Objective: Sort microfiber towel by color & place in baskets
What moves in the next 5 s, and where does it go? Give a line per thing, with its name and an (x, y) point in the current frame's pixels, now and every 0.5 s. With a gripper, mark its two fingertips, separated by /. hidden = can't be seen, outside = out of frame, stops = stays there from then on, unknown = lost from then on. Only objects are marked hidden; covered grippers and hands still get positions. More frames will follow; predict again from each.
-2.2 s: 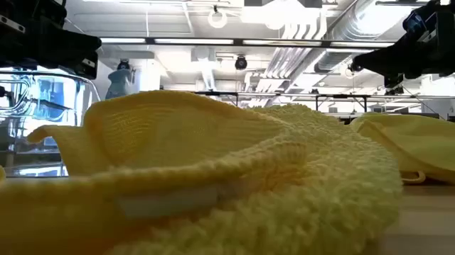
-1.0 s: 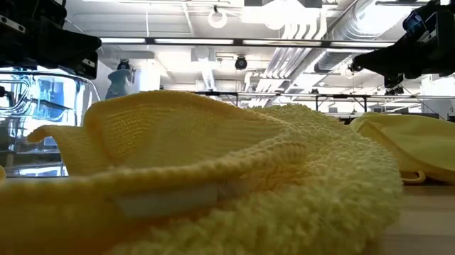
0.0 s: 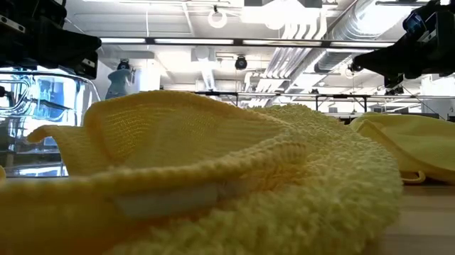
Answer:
robot's right gripper: (354, 62)/(354, 62) (354, 62)/(354, 62) (354, 62)/(354, 62) (354, 54)/(354, 54) outside outside (347, 52)/(353, 53) (358, 99)/(371, 97) (356, 123)/(371, 122) (359, 147)/(373, 146) (367, 149)/(369, 149)

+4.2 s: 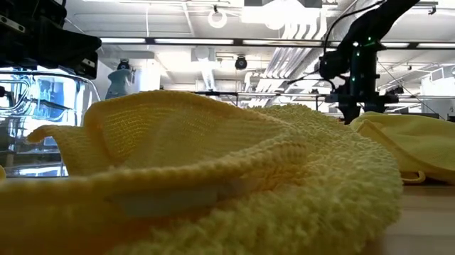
yellow microfiber towel: hidden hidden hidden (318, 85) (249, 67) (246, 93) (236, 114) hidden hidden hidden hidden
robot's right gripper: (353, 134)/(368, 134) (368, 154)/(377, 153) (355, 122)/(355, 122) (308, 40)/(308, 40) (250, 17)/(250, 17) (252, 55)/(252, 55) (235, 67)/(235, 67) (250, 114)/(251, 115) (257, 115)/(267, 115) (266, 89)/(278, 88) (263, 62)/(276, 67)

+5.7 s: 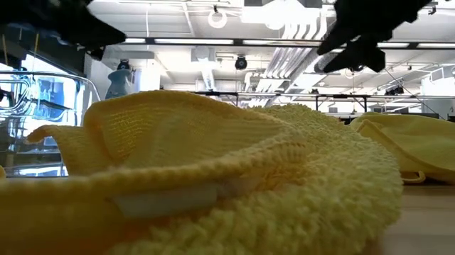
robot's left gripper: (126, 39)/(126, 39) (173, 45)/(173, 45) (207, 58)/(208, 55) (202, 100)/(204, 96) (198, 136)/(198, 137) (234, 49)/(234, 49) (239, 24)/(239, 24) (222, 62)/(225, 57) (198, 125)/(205, 126) (194, 145)/(195, 145) (206, 52)/(206, 52)
robot's right gripper: (320, 56)/(326, 71) (346, 61)/(347, 76) (351, 63)/(350, 77) (347, 63)/(348, 78) (343, 63)/(346, 78) (339, 60)/(343, 75) (337, 59)/(342, 75) (338, 60)/(342, 75) (344, 65)/(347, 79) (348, 68)/(350, 81) (350, 71)/(352, 84)

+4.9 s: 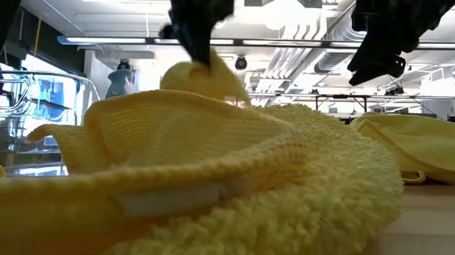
yellow microfiber towel: (206, 103) (233, 73) (245, 79) (255, 119) hidden hidden hidden hidden hidden hidden hidden
robot's left gripper: (203, 69)/(203, 69) (234, 25)/(234, 25) (228, 46)/(228, 46) (236, 108)/(236, 108) (229, 124)/(232, 124) (224, 105)/(231, 104) (217, 64)/(226, 59) (174, 24)/(188, 12) outside outside outside
robot's right gripper: (351, 71)/(352, 84) (345, 71)/(350, 84) (337, 71)/(345, 83) (333, 69)/(343, 80) (333, 70)/(344, 80) (333, 70)/(344, 81) (345, 77)/(354, 89) (351, 79)/(358, 91) (351, 79)/(358, 91) (351, 79)/(358, 91) (344, 66)/(348, 80)

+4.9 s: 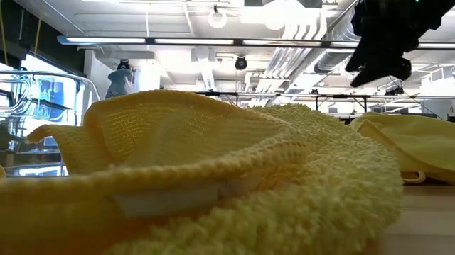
orange microfiber towel: hidden hidden hidden hidden (138, 30) (118, 61) (84, 112) (83, 135) (86, 141) stops
robot's left gripper: outside (190, 35)/(198, 27) (223, 135)/(228, 136) (216, 174)/(216, 175) (193, 27)/(194, 27) (100, 34)/(100, 34) (86, 98)/(86, 98) (111, 119)/(110, 120) (102, 105)/(99, 103) (100, 73)/(99, 68) (101, 64)/(102, 57)
robot's right gripper: (348, 72)/(353, 86) (339, 61)/(343, 77) (339, 62)/(344, 77) (341, 65)/(345, 79) (343, 67)/(347, 81) (332, 62)/(340, 77) (316, 69)/(327, 85) (299, 80)/(312, 96) (298, 79)/(311, 95) (295, 83)/(309, 96) (295, 91)/(305, 101)

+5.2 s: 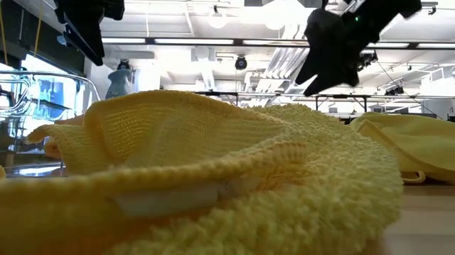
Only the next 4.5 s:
yellow microfiber towel: (411, 142) (411, 142) (407, 136) (404, 131) (331, 99) (258, 67) (238, 101) hidden hidden hidden
robot's left gripper: (101, 64)/(102, 57) (101, 65)/(102, 58) (102, 64)/(100, 58) (103, 64)/(99, 58) (119, 63)/(113, 57) (131, 48)/(128, 39) (137, 48)/(139, 39) stops
robot's right gripper: (299, 84)/(306, 95) (350, 49)/(358, 58) (443, 119)/(446, 118) (404, 115)/(405, 115) (307, 1)/(307, 2) (250, 10)/(250, 10) (260, 72)/(260, 72) (234, 126)/(234, 127) (231, 143)/(235, 145) (231, 143)/(235, 145)

